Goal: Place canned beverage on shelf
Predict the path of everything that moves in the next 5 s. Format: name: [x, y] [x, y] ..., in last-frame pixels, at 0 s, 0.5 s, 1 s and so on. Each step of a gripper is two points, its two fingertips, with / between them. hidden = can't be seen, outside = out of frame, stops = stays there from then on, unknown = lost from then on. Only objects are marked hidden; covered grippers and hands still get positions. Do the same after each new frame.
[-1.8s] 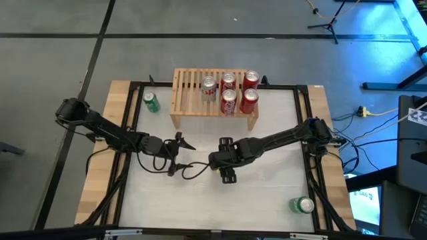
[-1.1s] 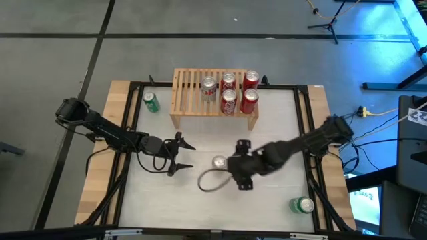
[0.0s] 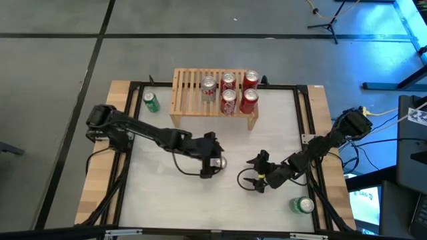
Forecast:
silver soda can: [219, 165] [219, 165] [219, 165] [217, 165] [213, 158] [210, 135] [206, 112] [206, 102] stops
robot's left gripper: [224, 151]/[223, 168] [223, 151]/[222, 168] [222, 155]/[221, 171] [222, 161]/[220, 174] [214, 156]/[212, 170] [200, 127]/[201, 142] [204, 99]/[207, 112] [208, 94]/[211, 106] stops

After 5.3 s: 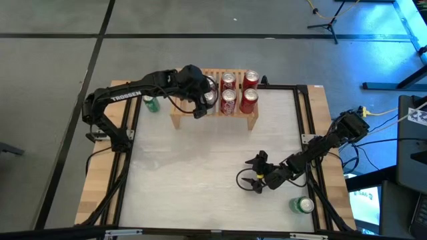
green soda can: [151, 102] [151, 102] [151, 102] [151, 102] [151, 102] [151, 102] [151, 102] [152, 102] [151, 102] [145, 98] [156, 89]
robot's left gripper: [208, 91]/[212, 106] [207, 87]/[211, 103] [182, 83]/[188, 99] [155, 76]/[167, 88] [141, 85]/[154, 94] [143, 88]/[156, 95] [144, 93]/[157, 98] [145, 96]/[157, 101] [147, 98]/[156, 102] [140, 94]/[150, 100] [149, 80]/[159, 85]

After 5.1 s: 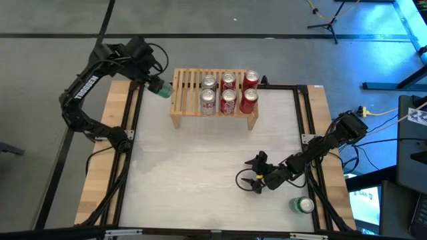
green soda can: [159, 87] [176, 92] [189, 96] [189, 95] [188, 95] [189, 92] stops
robot's left gripper: [151, 81]/[161, 87] [175, 90]/[182, 98] [179, 85]/[187, 94] [182, 86]/[190, 96] [183, 85]/[191, 95] [183, 81]/[192, 91] [185, 80]/[195, 91] [183, 70]/[193, 82] [173, 89]/[181, 105] [188, 142]/[189, 159] [199, 167]/[198, 185]
robot's right gripper: [241, 178]/[245, 163] [241, 177]/[245, 163] [241, 177]/[245, 163] [241, 177]/[245, 163] [241, 177]/[245, 163] [241, 177]/[245, 163] [241, 178]/[245, 163] [241, 178]/[245, 163] [241, 178]/[244, 163] [245, 187]/[247, 170] [272, 196]/[276, 178]

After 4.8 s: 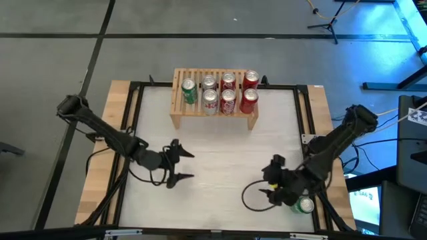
green soda can: [302, 205] [302, 205] [302, 205] [302, 205] [291, 200] [265, 188] [239, 176] [227, 169] [224, 167] [222, 164] [222, 164]
robot's left gripper: [195, 157]/[194, 175] [204, 178]/[202, 196] [203, 191]/[201, 208] [203, 189]/[201, 207] [205, 188]/[203, 206] [204, 187]/[202, 205] [200, 186]/[199, 204] [200, 181]/[201, 198] [203, 177]/[203, 194] [204, 171]/[206, 187] [205, 169]/[207, 185]
robot's right gripper: [259, 189]/[261, 171] [287, 204]/[294, 188] [301, 206]/[311, 192] [298, 211]/[308, 196] [298, 211]/[304, 199] [268, 207]/[272, 193] [239, 185]/[240, 170] [229, 172]/[230, 159] [227, 167]/[227, 154] [224, 171]/[223, 153] [239, 174]/[238, 157]

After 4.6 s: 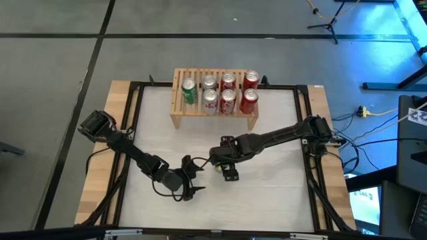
green soda can: [222, 164] [222, 164] [222, 164] [222, 164] [222, 164] [221, 165] [215, 159] [201, 144] [189, 121] [189, 105] [191, 104]
robot's left gripper: [204, 171]/[206, 187] [206, 169]/[207, 185] [213, 165]/[214, 182] [222, 147]/[224, 165] [224, 155]/[225, 171] [224, 157]/[224, 173] [223, 158]/[223, 171] [205, 146]/[206, 160] [187, 105]/[190, 119] [190, 96]/[193, 108] [192, 94]/[195, 106]
robot's right gripper: [224, 170]/[223, 154] [241, 179]/[241, 162] [242, 189]/[242, 174] [242, 188]/[242, 173] stops

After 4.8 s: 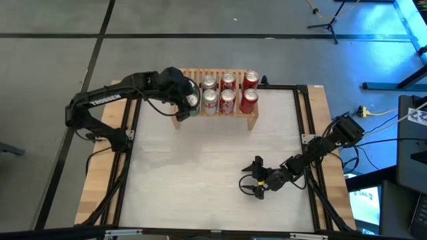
robot's left gripper: [192, 95]/[195, 107] [191, 92]/[195, 105] [191, 91]/[195, 106] [191, 90]/[195, 105] [192, 82]/[196, 97] [193, 108]/[195, 125] [192, 157]/[189, 172] [187, 154]/[187, 162] [181, 148]/[181, 150] [174, 140]/[174, 141] [170, 134]/[170, 135]
robot's right gripper: [241, 186]/[242, 171] [241, 186]/[242, 171] [241, 186]/[242, 171] [241, 186]/[242, 171] [241, 186]/[242, 171] [241, 188]/[242, 173] [237, 179]/[236, 169] [238, 159]/[238, 158] [250, 149]/[250, 149] [255, 144]/[255, 144] [263, 136]/[263, 136]

